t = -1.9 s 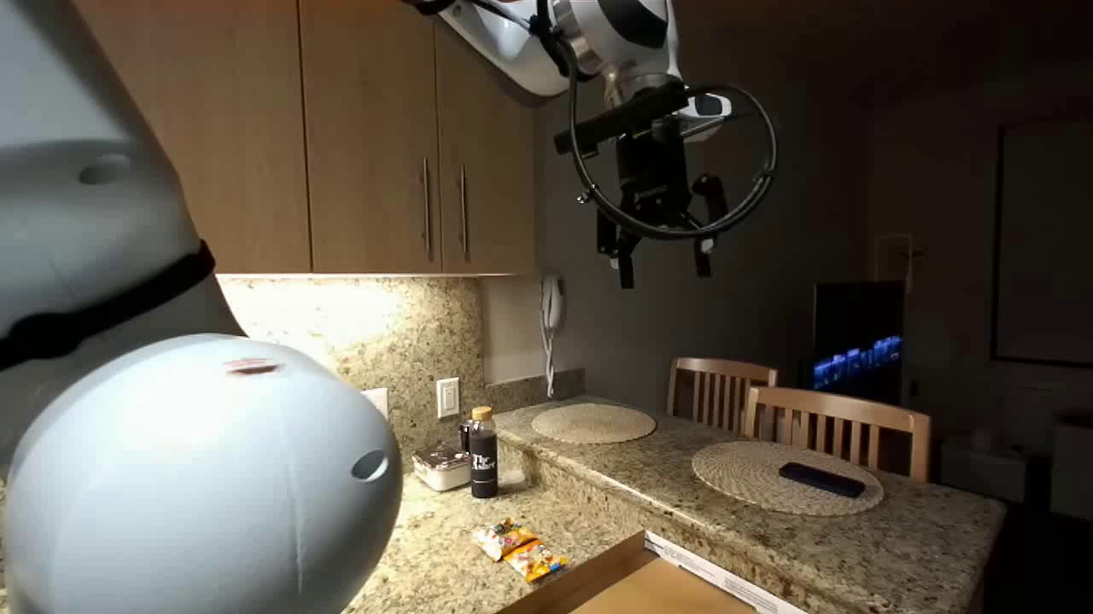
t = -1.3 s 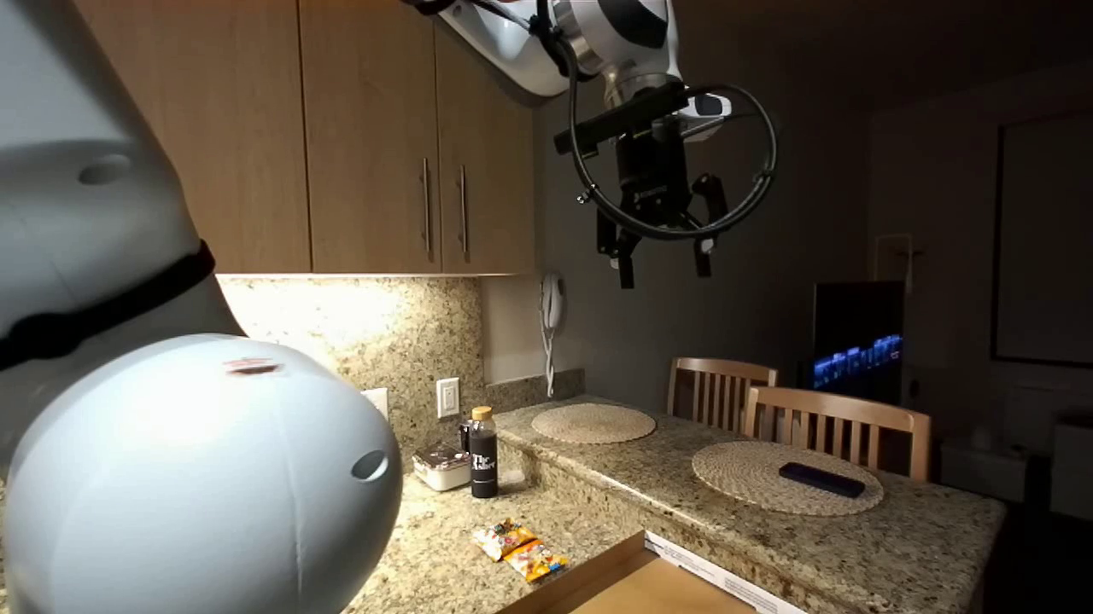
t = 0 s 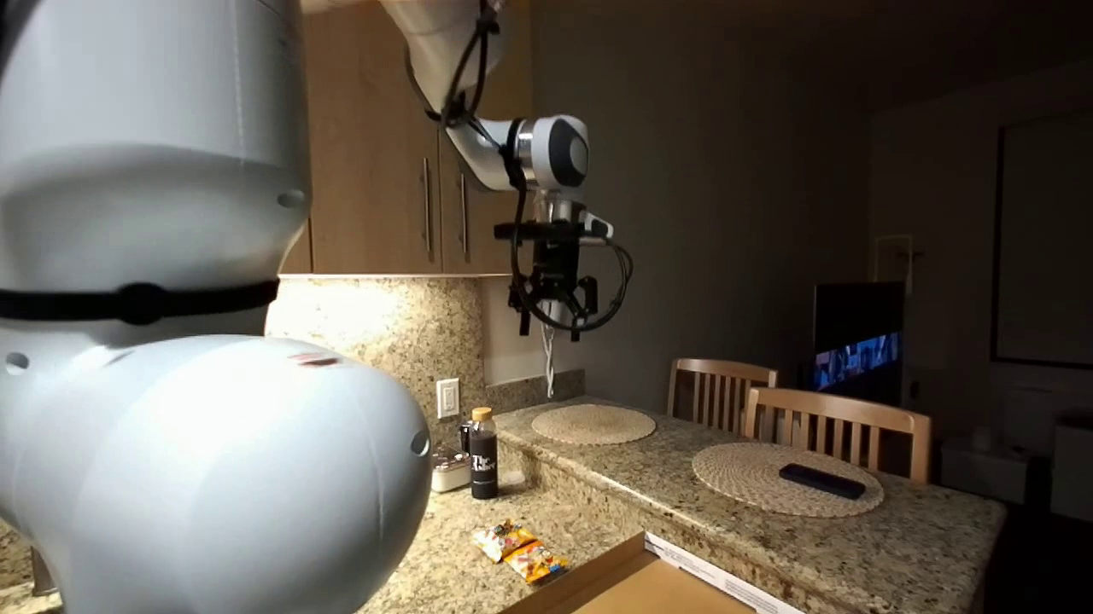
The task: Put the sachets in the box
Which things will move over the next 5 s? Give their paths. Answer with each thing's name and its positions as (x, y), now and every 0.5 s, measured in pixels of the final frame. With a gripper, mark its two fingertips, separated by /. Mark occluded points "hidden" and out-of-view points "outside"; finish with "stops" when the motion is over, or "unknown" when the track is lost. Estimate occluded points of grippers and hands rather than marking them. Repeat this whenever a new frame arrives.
gripper: (574, 337)/(527, 333) (565, 387)/(521, 379) (559, 408)/(517, 399) (535, 480)/(498, 464) (512, 515)/(476, 498) (501, 528)/(466, 512) (499, 545)/(465, 530) (488, 552)/(469, 544) (488, 539)/(470, 531) (496, 536)/(464, 523) (495, 546)/(472, 537)

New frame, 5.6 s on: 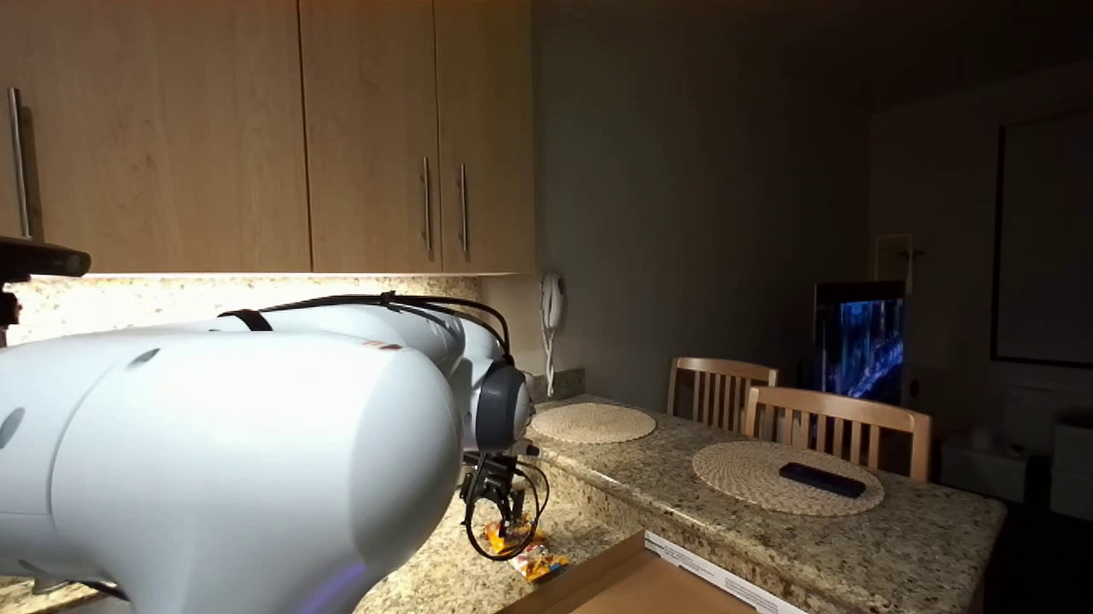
gripper: (501, 536)/(471, 523) (511, 535)/(479, 523) (508, 538)/(490, 532) (496, 544)/(494, 543) (487, 547)/(481, 545) (506, 536)/(485, 526) (518, 533)/(489, 518) (532, 539)/(504, 523) (533, 550)/(505, 533) (527, 552)/(508, 541) (518, 546)/(513, 543)

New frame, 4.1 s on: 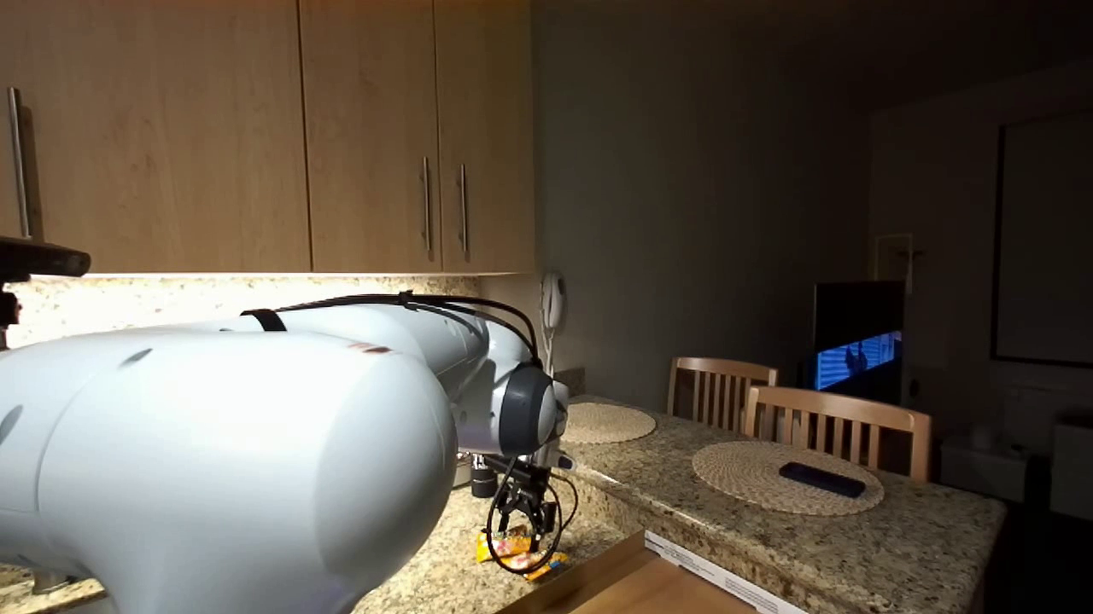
orange snack sachet: (506, 548) (507, 539) (508, 531) (518, 511) (553, 491) (562, 479) hidden hidden hidden hidden hidden
gripper: (533, 550)/(505, 534) (526, 551)/(508, 541) (516, 544)/(513, 542) (529, 513)/(527, 512) (578, 499)/(578, 497) (582, 481)/(582, 480) (570, 461)/(570, 460) (578, 426)/(579, 425) (578, 408)/(578, 407) (577, 398)/(577, 396) (577, 398)/(578, 396)

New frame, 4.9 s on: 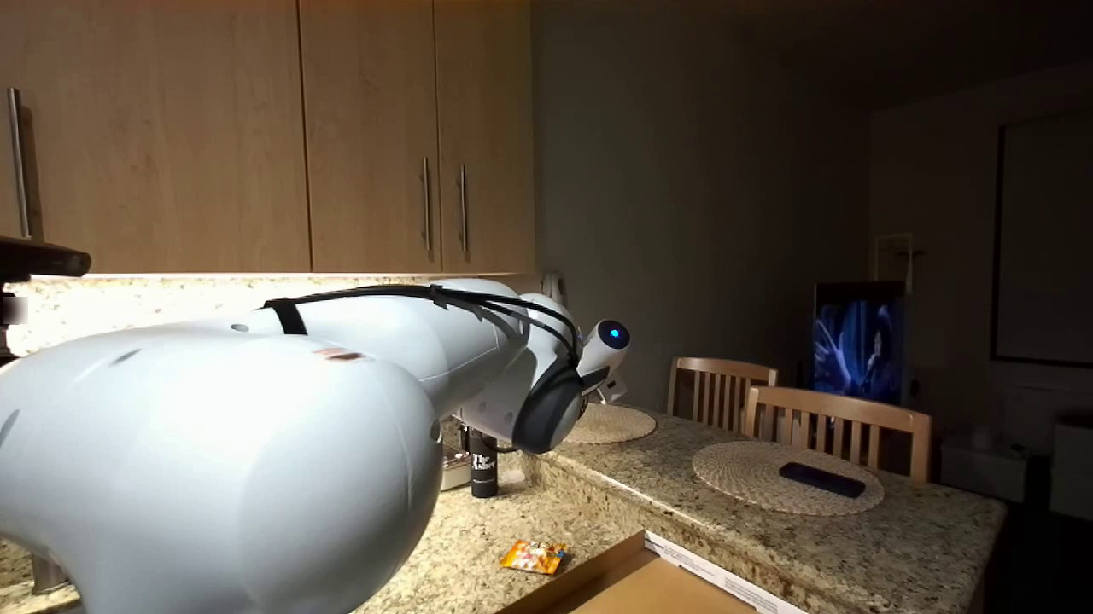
orange snack sachet: hidden hidden hidden (658, 403) (669, 432) (680, 461) (685, 493) (672, 531) (659, 570) (645, 593) (647, 608)
gripper: (576, 397)/(577, 396) (610, 403)/(610, 401) (651, 391)/(650, 390) (670, 393)/(669, 392) (671, 386)/(670, 385) (692, 439)/(691, 439) (714, 485)/(713, 484) (708, 502)/(706, 502) (678, 575)/(676, 575) (667, 597)/(663, 596) (666, 592)/(647, 581)

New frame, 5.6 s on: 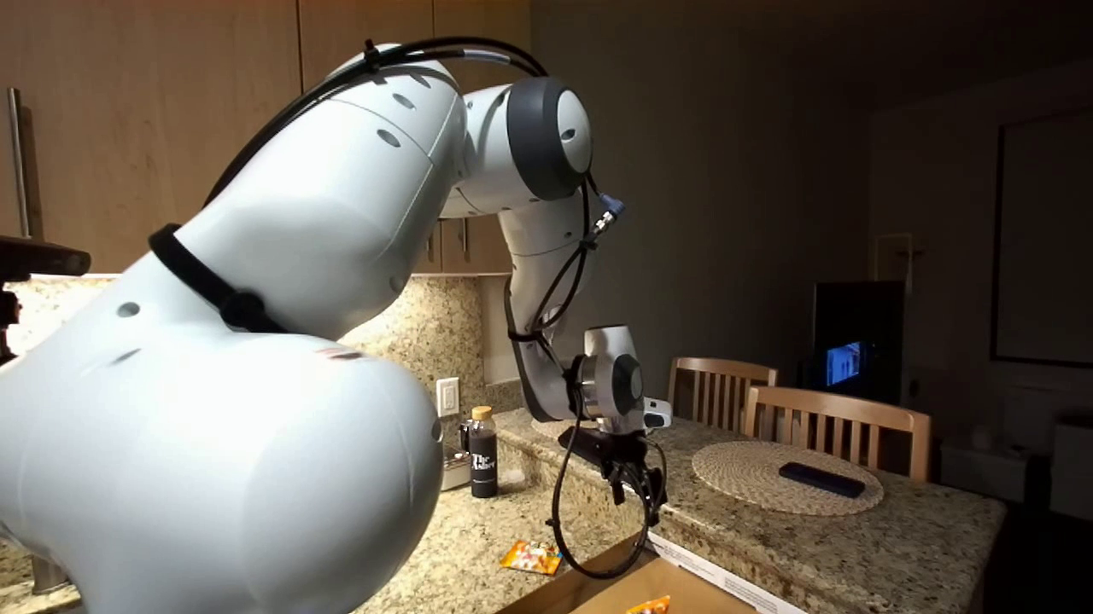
gripper: (654, 525)/(624, 505) (614, 512)/(580, 495) (599, 517)/(568, 500) (592, 533)/(562, 515) (598, 534)/(569, 515) (580, 557)/(550, 539) (577, 559)/(549, 541) (568, 555)/(552, 544) (560, 548)/(558, 547) (561, 548)/(553, 541) (568, 554)/(549, 538)

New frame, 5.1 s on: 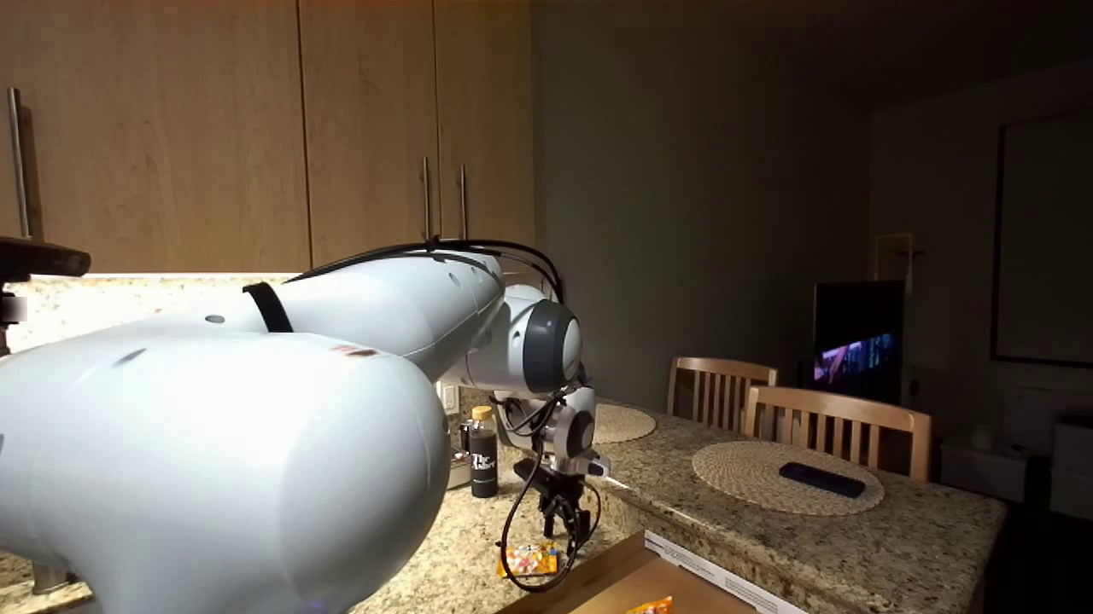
orange snack sachet: (528, 559) (528, 559) (528, 559) (528, 559) (528, 565) (533, 565) (540, 565) (541, 553) (552, 539) stops
gripper: (571, 556)/(550, 537) (572, 556)/(549, 535) (569, 556)/(546, 535) (561, 565)/(536, 545) (560, 565)/(537, 551) (558, 561)/(547, 555) (552, 556)/(552, 555) (553, 539)/(551, 538) (564, 522)/(562, 521) (571, 511)/(569, 510) (575, 520)/(566, 512)

